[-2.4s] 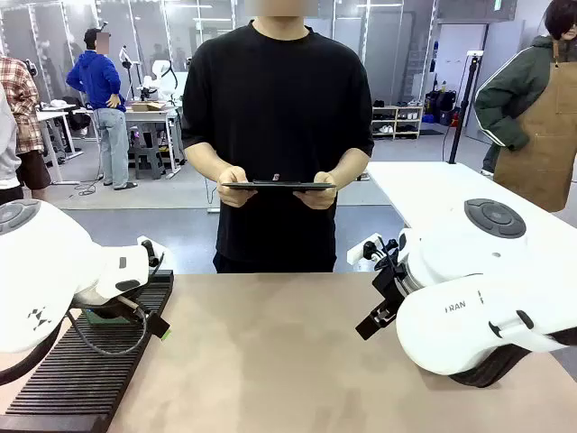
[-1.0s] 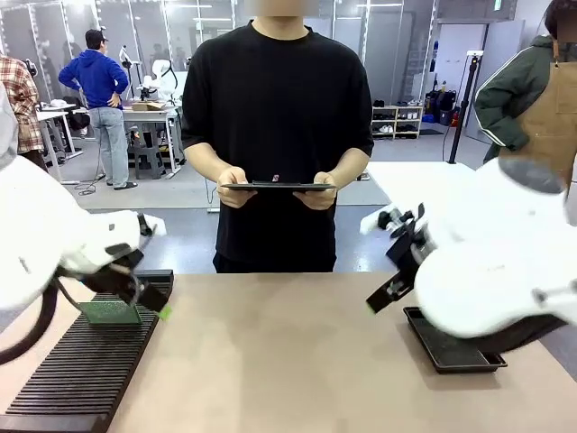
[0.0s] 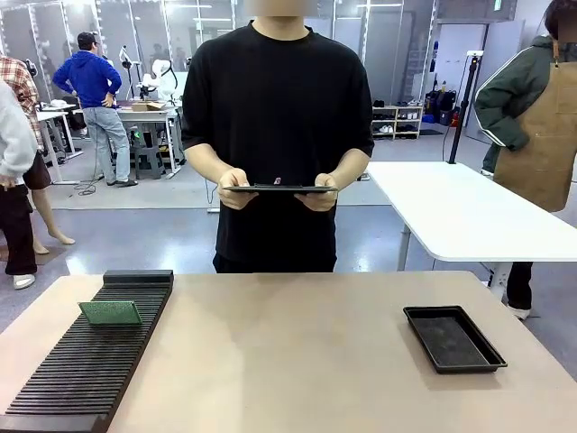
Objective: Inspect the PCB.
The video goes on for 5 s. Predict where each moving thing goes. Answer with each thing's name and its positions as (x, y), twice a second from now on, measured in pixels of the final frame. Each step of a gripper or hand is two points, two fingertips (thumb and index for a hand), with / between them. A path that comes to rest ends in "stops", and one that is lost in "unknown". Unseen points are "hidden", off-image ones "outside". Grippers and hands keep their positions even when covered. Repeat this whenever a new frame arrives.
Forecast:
robot's left gripper: outside outside outside outside (5, 265)/outside (26, 312)/(40, 267) (27, 314)/(43, 269) (32, 317)/(62, 275) (70, 320)/(93, 284) (84, 318)/(103, 286) (93, 316)/(98, 306)

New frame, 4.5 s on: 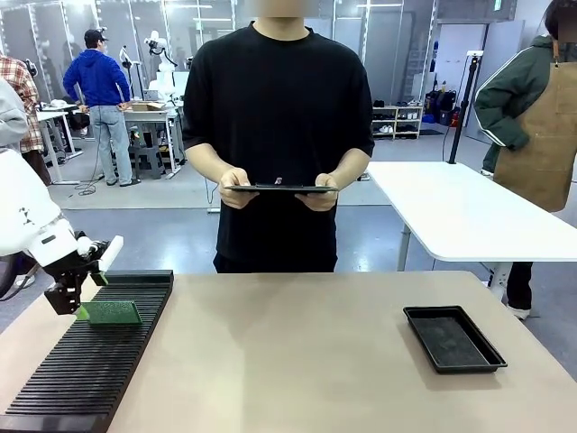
green circuit board: (110, 313) (110, 313) (110, 312) (111, 310) (116, 295) (128, 258) (142, 228) (172, 231) (184, 244) stops
clipboard with paper: (281, 189) (282, 189) (283, 190) (283, 190) (283, 191) (282, 191) (282, 192) (284, 192) (287, 195) (292, 196) (302, 197)
pink pen: (279, 181) (279, 182) (280, 183) (280, 183) (280, 183) (279, 184) (279, 187) (282, 185) (284, 190) (288, 193) (298, 193)
hand on the left: (247, 185)/(259, 194) (248, 186)/(260, 194) (248, 186)/(260, 194) (249, 187)/(260, 195) (248, 187)/(260, 195) (247, 187)/(259, 195) (247, 189)/(257, 198) (248, 189)/(257, 197) (243, 191)/(248, 202) (245, 192)/(243, 201) (219, 189)/(230, 200)
hand on the right: (318, 185)/(296, 196) (319, 186)/(297, 197) (319, 186)/(297, 197) (320, 187)/(297, 197) (319, 187)/(297, 198) (317, 187)/(297, 198) (315, 188)/(298, 198) (315, 187)/(298, 197) (317, 189)/(302, 201) (320, 189)/(307, 203) (330, 189)/(316, 204)
robot's left gripper: (84, 318)/(103, 286) (93, 316)/(98, 306) (92, 319)/(92, 318) (92, 317)/(93, 316) (83, 305)/(83, 304) (84, 284)/(85, 284) (139, 249)/(140, 249) (176, 244)/(176, 245) (184, 257)/(185, 258) stops

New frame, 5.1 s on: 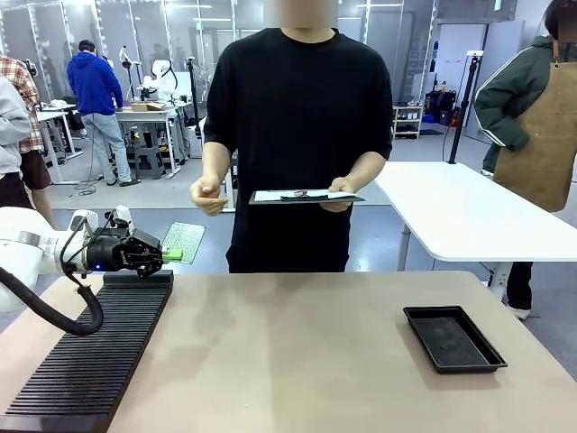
green circuit board: (182, 243) (182, 243) (182, 243) (182, 243) (183, 242) (185, 236) (188, 231) (210, 193) (259, 161) (282, 170) (285, 173)
clipboard with paper: (304, 197) (312, 188) (301, 190) (291, 193) (290, 196) (296, 200) (300, 203) (301, 207) (292, 200) stops
pink pen: (300, 193) (308, 183) (298, 186) (287, 190) (286, 193) (293, 198) (298, 202) (298, 207) (288, 198) stops
hand on the left: (213, 188)/(226, 200) (183, 214)/(208, 223) (181, 220)/(199, 226) (180, 225)/(189, 229) (180, 225)/(188, 228) (182, 220)/(191, 222) (187, 214)/(196, 216) (207, 178)/(200, 185) (241, 152)/(243, 161) (262, 161)/(267, 171) (264, 163)/(269, 173)
hand on the right: (332, 189)/(318, 204) (339, 184)/(323, 195) (327, 184)/(313, 197) (316, 185)/(302, 200) (315, 186)/(303, 203) (323, 190)/(310, 205) (328, 193)/(315, 207) (329, 196)/(316, 211) (323, 191)/(313, 208) stops
robot's left gripper: (183, 255)/(183, 256) (183, 255)/(183, 256) (183, 255)/(183, 256) (183, 255)/(183, 256) (182, 252)/(183, 259) (179, 246)/(181, 265) (176, 242)/(179, 269) (176, 243)/(179, 269) (176, 243)/(179, 269) (176, 243)/(179, 269) (171, 238)/(174, 264)

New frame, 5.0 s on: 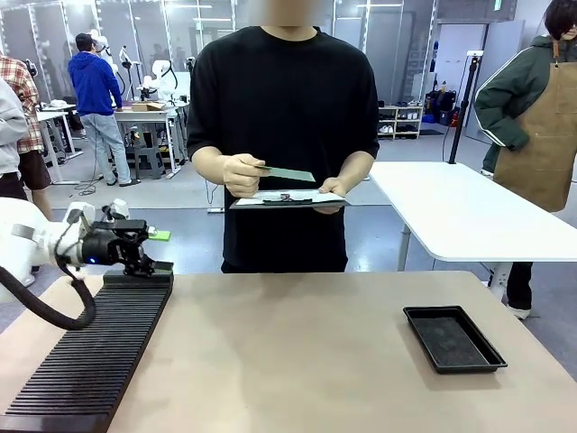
green circuit board: (285, 173) (283, 171) (281, 170) (280, 175) (290, 177) (314, 158) (335, 154) (338, 162) (309, 194) (316, 195) (320, 198)
clipboard with paper: (289, 199) (288, 200) (288, 201) (284, 202) (293, 201) (304, 200) (307, 205) (299, 208) (287, 213) (293, 213) (299, 213)
pink pen: (286, 197) (284, 199) (283, 200) (279, 201) (288, 200) (300, 200) (303, 204) (296, 207) (283, 211) (289, 211) (296, 212)
hand on the left: (264, 163)/(269, 173) (265, 165)/(268, 171) (263, 167)/(267, 170) (259, 170)/(263, 174) (267, 165)/(275, 169) (292, 146)/(300, 154) (310, 152)/(314, 160) (317, 168)/(322, 173) (298, 190)/(312, 189) (305, 191)/(318, 189) (307, 193)/(320, 191)
hand on the right: (322, 190)/(312, 207) (320, 191)/(310, 208) (319, 192)/(309, 208) (316, 192)/(307, 209) (324, 192)/(315, 209) (333, 192)/(324, 209) (336, 197)/(326, 213) (328, 200)/(318, 216) (316, 202)/(310, 219) (323, 202)/(316, 219) (332, 204)/(322, 218)
robot's left gripper: (171, 238)/(174, 264) (97, 212)/(84, 241) (21, 213)/outside outside outside stops
robot's right gripper: outside outside outside outside outside outside outside outside outside outside (560, 253)/(572, 193)

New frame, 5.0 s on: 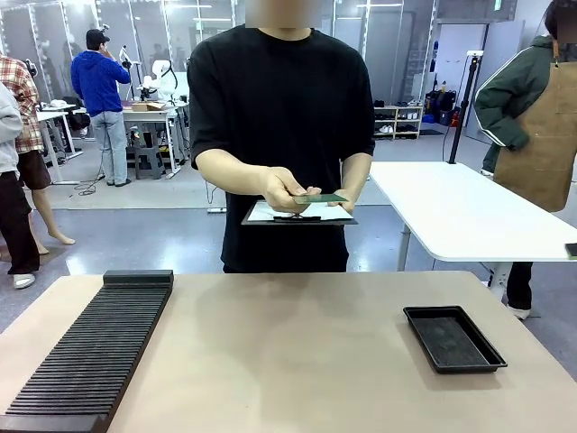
green circuit board: (320, 198) (328, 201) (336, 203) (340, 204) (342, 204) stops
clipboard with paper: (299, 213) (306, 213) (313, 214) stops
pink pen: (296, 212) (303, 213) (310, 214) (312, 215) stops
hand on the left: (307, 193)/(320, 191) (313, 195)/(327, 193) (320, 197)/(334, 195) (323, 197)/(337, 195) (326, 197)/(339, 195) (328, 197)/(342, 195) (329, 197)/(343, 193) (328, 199)/(341, 196) stops
hand on the right: (332, 204)/(322, 218) (339, 202)/(328, 218) (347, 201)/(335, 218) (349, 200)/(337, 218) (350, 199)/(339, 218) (352, 198)/(340, 217) (351, 198)/(340, 217) (350, 200)/(340, 219) (351, 200)/(341, 219) (349, 200)/(339, 220) (345, 199)/(335, 219)
robot's right gripper: (560, 253)/(572, 193) (468, 252)/(474, 190) (425, 251)/(426, 189) (389, 243)/(390, 183) (357, 241)/(356, 184) (335, 224)/(335, 202) (328, 210)/(328, 209) stops

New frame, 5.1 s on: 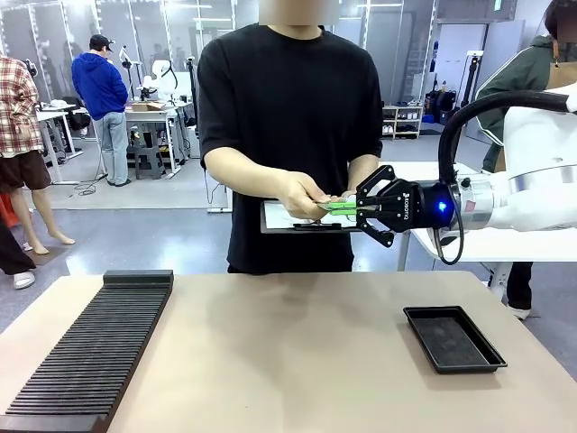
green circuit board: (346, 206) (346, 206) (346, 206) (346, 206) (352, 213) (361, 226) (384, 242) (417, 264) (429, 282) (430, 291) (431, 300)
clipboard with paper: (315, 216) (308, 216) (302, 216) (299, 215) (293, 209) (283, 199) (281, 193) (294, 189) (305, 184) stops
pink pen: (313, 217) (306, 217) (300, 217) (296, 217) (285, 206) (270, 190) (267, 167) (286, 147) (301, 145) stops
hand on the left: (329, 199)/(343, 199) (310, 186)/(327, 207) (291, 172)/(311, 215) (284, 186)/(289, 209) (277, 189)/(273, 200) (268, 181)/(261, 191) (268, 163)/(264, 171) (279, 130)/(291, 146) (287, 114)/(308, 141) (298, 120)/(308, 141) (308, 126)/(308, 141)
hand on the right: (344, 198)/(334, 219) (337, 199)/(328, 219) (329, 199)/(321, 219) (328, 199)/(319, 217) (325, 195)/(313, 211) (320, 189)/(305, 202) (319, 186)/(301, 196) (326, 185)/(307, 193) (332, 181)/(312, 188) stops
robot's right gripper: (328, 209)/(328, 207) (328, 209)/(328, 207) (328, 209)/(328, 207) (328, 209)/(328, 207) (328, 209)/(328, 207) (331, 215)/(331, 213) (376, 266)/(375, 265) (414, 290)/(413, 289) (423, 309)/(423, 308) (422, 323)/(422, 322) (424, 327)/(423, 327)

